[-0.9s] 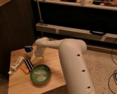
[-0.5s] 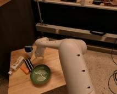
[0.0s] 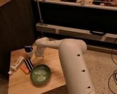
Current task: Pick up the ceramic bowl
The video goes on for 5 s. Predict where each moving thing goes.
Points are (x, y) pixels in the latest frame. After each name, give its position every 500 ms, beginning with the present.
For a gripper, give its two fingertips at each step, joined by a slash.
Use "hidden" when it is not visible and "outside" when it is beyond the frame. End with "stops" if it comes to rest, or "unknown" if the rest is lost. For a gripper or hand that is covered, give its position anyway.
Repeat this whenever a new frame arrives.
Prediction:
robot's right gripper: (32, 61)/(42, 58) (32, 61)/(42, 58) (32, 61)/(42, 58) (31, 57)/(42, 54) (34, 57)/(45, 54) (41, 65)/(52, 62) (44, 69)/(54, 66) (43, 69)/(53, 66) (42, 68)/(52, 66) (42, 67)/(47, 65) (44, 67)/(44, 66)

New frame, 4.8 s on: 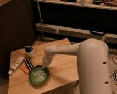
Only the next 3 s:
green ceramic bowl: (39, 75) (37, 74) (36, 73) (35, 73) stops
black and white striped band: (29, 65) (28, 63) (27, 61) stops
orange packet: (24, 69) (24, 68) (23, 66) stops
robot's right gripper: (43, 67)/(45, 66) (44, 67)/(44, 67) (42, 68)/(46, 67) (40, 69)/(47, 66) (39, 68)/(46, 65) (39, 68)/(45, 66) (39, 68)/(42, 66)

